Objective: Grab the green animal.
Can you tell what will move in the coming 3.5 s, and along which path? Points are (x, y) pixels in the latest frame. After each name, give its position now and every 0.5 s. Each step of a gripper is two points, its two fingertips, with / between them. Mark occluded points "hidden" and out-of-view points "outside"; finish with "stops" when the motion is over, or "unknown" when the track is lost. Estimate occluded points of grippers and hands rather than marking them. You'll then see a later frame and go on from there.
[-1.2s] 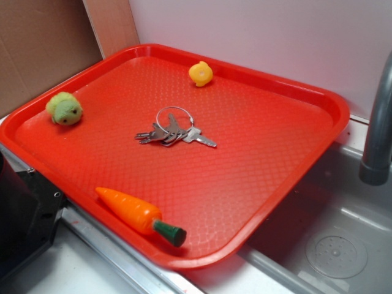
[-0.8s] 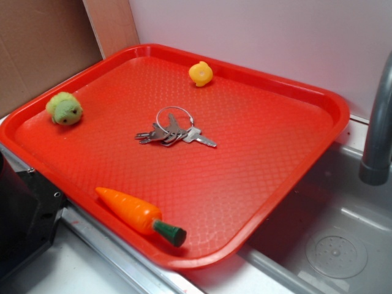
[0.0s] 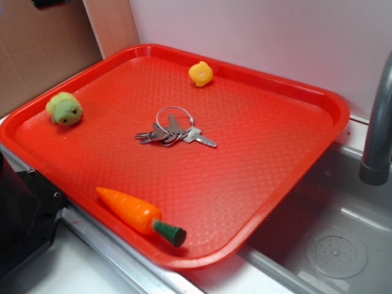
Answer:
green plush animal: (64, 109) (64, 109) (64, 109) (64, 109) (63, 110) (63, 111) (70, 79) (77, 47)
robot's right gripper: outside/(51, 1) (13, 54)/(60, 29) (28, 86)/(68, 64) (40, 109)/(77, 88) (48, 118)/(81, 99) (53, 116)/(77, 103) (60, 88)/(88, 81) (77, 39)/(105, 38)

